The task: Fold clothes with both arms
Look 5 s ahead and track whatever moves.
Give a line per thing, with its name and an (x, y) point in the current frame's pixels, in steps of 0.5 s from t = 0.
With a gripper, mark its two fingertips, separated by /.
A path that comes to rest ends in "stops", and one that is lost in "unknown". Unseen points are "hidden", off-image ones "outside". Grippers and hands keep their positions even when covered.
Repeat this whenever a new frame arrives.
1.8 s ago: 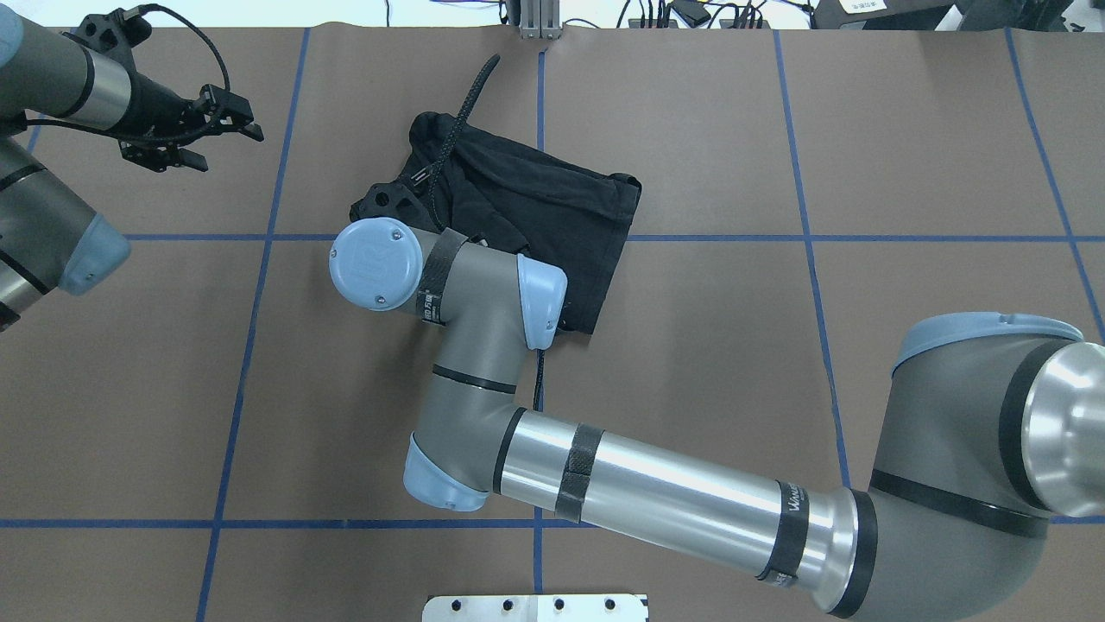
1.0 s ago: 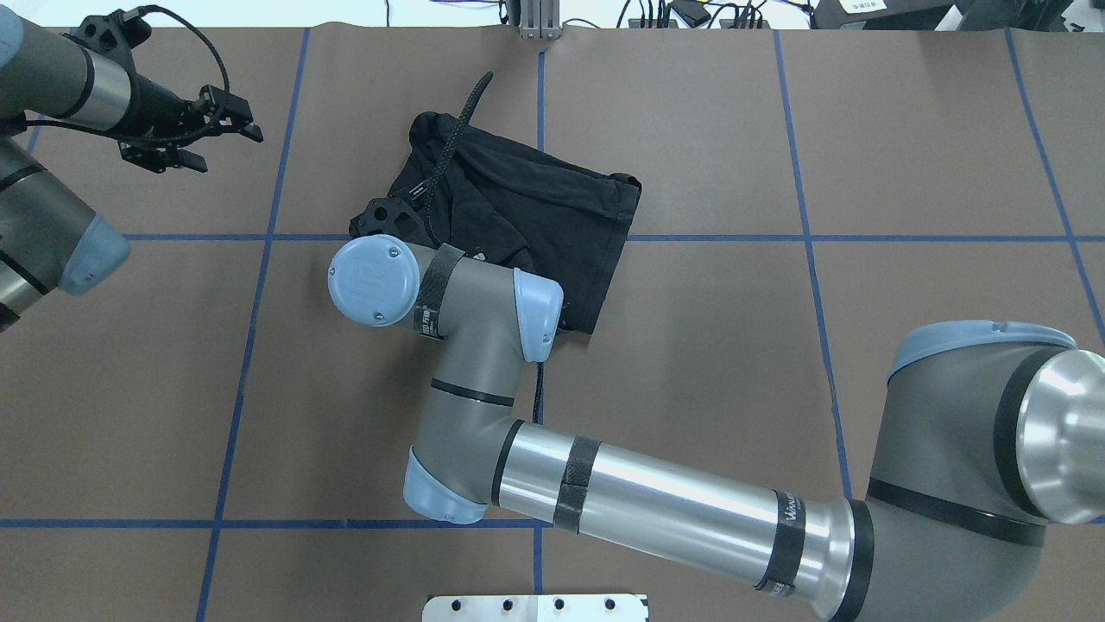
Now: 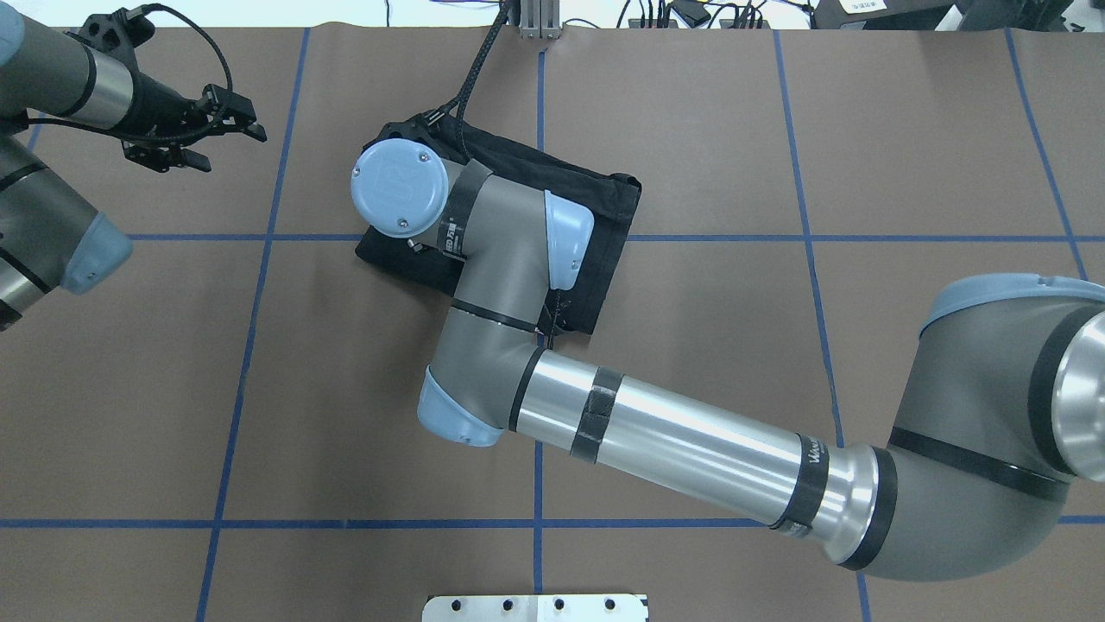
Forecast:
black folded shirt: (502, 221) (502, 221) (504, 220) (532, 208) stops
robot's left gripper: (211, 165)/(263, 138) (217, 161)/(269, 133) (223, 159)/(278, 130) (226, 157)/(281, 128) (226, 156)/(282, 127) (219, 150)/(276, 124) (132, 136)/(193, 127) outside/(63, 135) outside outside outside
robot's right gripper: (466, 228)/(467, 227) (507, 189)/(508, 189) (590, 159)/(590, 159) (624, 158)/(625, 158) (621, 159)/(644, 144) (656, 131)/(710, 103) (808, 114)/(867, 91) (948, 125)/(1008, 112) (1025, 140)/(1087, 134) (1074, 156)/outside outside

